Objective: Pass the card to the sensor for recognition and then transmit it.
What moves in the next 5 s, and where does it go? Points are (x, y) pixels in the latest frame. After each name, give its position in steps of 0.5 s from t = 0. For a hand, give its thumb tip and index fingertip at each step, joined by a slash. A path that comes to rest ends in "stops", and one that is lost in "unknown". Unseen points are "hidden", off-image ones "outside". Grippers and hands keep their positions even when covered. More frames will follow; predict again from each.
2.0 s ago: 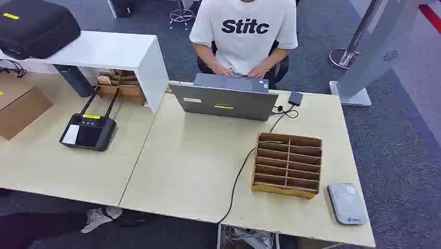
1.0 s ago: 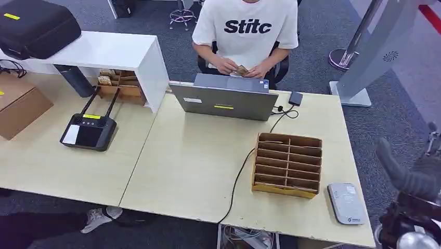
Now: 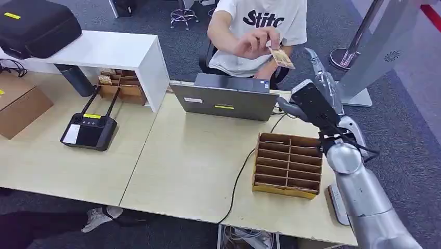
yellow printed card: (281, 58) (291, 51) (301, 45) (318, 71) (339, 118) (348, 173) (344, 192) (350, 199) (357, 202) (348, 209) (355, 199)
five-fingered robot hand: (279, 100)/(307, 50) (293, 78)/(311, 44) (306, 56)/(315, 37) (323, 76)/(330, 66) (341, 124)/(353, 117) (349, 179)/(362, 174) (345, 197)/(358, 192) (351, 203)/(362, 197) (358, 207)/(368, 202) (349, 213)/(360, 208) (355, 204)/(367, 198)
human hand on the left: (270, 49)/(276, 44) (280, 47)/(286, 41) (289, 45)/(295, 38) (270, 50)/(273, 46) (231, 59)/(230, 60) (223, 74)/(219, 77) stops

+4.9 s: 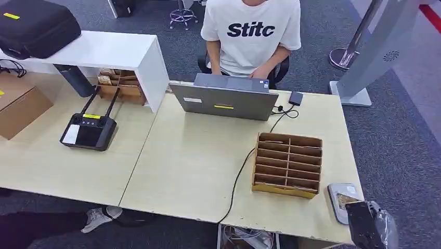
yellow printed card: (353, 203) (362, 184) (327, 142) (292, 101) (274, 76) (276, 72) (272, 63) (268, 54) (216, 48) (181, 75) (174, 85)
five-fingered robot hand: (354, 208)/(366, 202) (362, 189)/(373, 183) (331, 147)/(340, 140) (299, 106)/(306, 96) (282, 80)/(288, 69) (287, 90)/(296, 72) (291, 119)/(307, 87) (295, 147)/(318, 102) (303, 174)/(336, 127) (305, 186)/(334, 141) (304, 193)/(329, 152)
human hand on the left: (222, 74)/(218, 78) (221, 74)/(218, 77) (235, 72)/(236, 73) (249, 71)/(253, 69) (261, 71)/(267, 68) (264, 71)/(269, 68) (258, 65)/(263, 63) (253, 59)/(257, 57) (209, 52)/(209, 42) (183, 71)/(180, 66) (179, 79)/(174, 76)

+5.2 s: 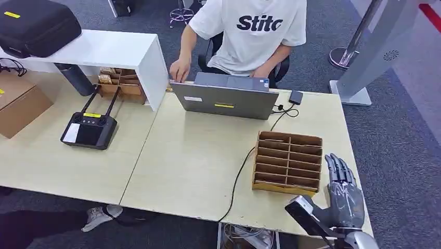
yellow printed card: (302, 188) (302, 188) (302, 188) (302, 189) (303, 189) (300, 194) (298, 194) (297, 183) (302, 174) (309, 179) (310, 178)
wooden slotted card organizer: (287, 165) (287, 165) (287, 165) (287, 166) (286, 168) (287, 174) (287, 176) (287, 165) (289, 155) (294, 157) (295, 156)
five-fingered robot hand: (303, 196)/(327, 156) (302, 198)/(324, 160) (298, 193)/(320, 160) (303, 192)/(316, 169) (309, 191)/(313, 178) (311, 190)/(309, 183) (315, 183)/(310, 178) (315, 164)/(314, 156) (308, 152)/(324, 129) (301, 158)/(335, 118) (304, 161)/(333, 121)
human hand on the left: (179, 80)/(173, 78) (176, 80)/(170, 80) (176, 82)/(170, 83) (183, 77)/(177, 79) (190, 73)/(184, 75) (215, 86)/(212, 90) (272, 123)/(275, 129) (292, 129)/(299, 136) (287, 122)/(296, 128) (285, 124)/(295, 129) (271, 105)/(279, 110)
human hand on the right: (252, 74)/(254, 78) (252, 74)/(254, 78) (252, 74)/(254, 78) (251, 74)/(253, 78) (251, 74)/(253, 78) (253, 74)/(255, 78) (259, 74)/(261, 78) (305, 75)/(310, 80) (336, 112)/(345, 117) (318, 168)/(327, 173) (314, 143)/(322, 148)

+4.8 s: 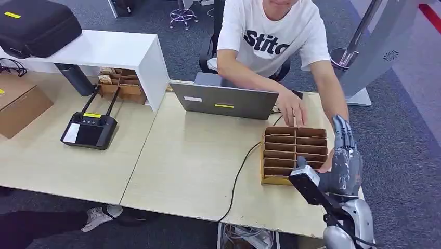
yellow printed card: (310, 178) (311, 179) (311, 179) (311, 179) (311, 179) (311, 180) (312, 181) (316, 175) (324, 164) (336, 140) (296, 62)
wooden slotted card organizer: (295, 156) (295, 156) (295, 156) (295, 156) (295, 156) (295, 158) (295, 159) (296, 162) (296, 167) stops
five-fingered robot hand: (301, 158)/(336, 118) (307, 166)/(330, 126) (316, 177)/(331, 138) (322, 183)/(337, 146) (319, 189)/(328, 153) (317, 188)/(323, 162) (316, 187)/(319, 172) (321, 177)/(322, 167) (331, 160)/(330, 152) (348, 136)/(345, 127) (304, 63)/(302, 48)
human hand on the left: (286, 122)/(296, 127) (250, 79)/(252, 85) (226, 58)/(224, 64) (233, 67)/(231, 72) (232, 72)/(229, 76) (232, 72)/(229, 76) (232, 72)/(229, 76) (232, 72)/(229, 76) (232, 72)/(229, 76) (231, 68)/(229, 74) (230, 68)/(229, 74)
human hand on the right: (320, 170)/(329, 173) (305, 103)/(311, 109) (282, 54)/(282, 61) (259, 67)/(260, 73) (259, 70)/(260, 75) (259, 70)/(259, 75) (258, 70)/(259, 75) (260, 68)/(260, 73) (264, 64)/(264, 69) (278, 47)/(273, 56) (278, 60)/(287, 67)

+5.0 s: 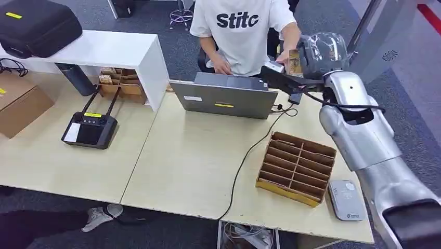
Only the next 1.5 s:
yellow printed card: (296, 62) (289, 75) (266, 61) (189, 80)
five-fingered robot hand: (304, 63)/(302, 48) (296, 77)/(293, 61) (295, 75)/(292, 43) (327, 66)/(364, 26)
human hand on the right: (278, 60)/(287, 67) (281, 77)/(287, 80) (259, 58)/(264, 69) (186, 74)/(186, 80)

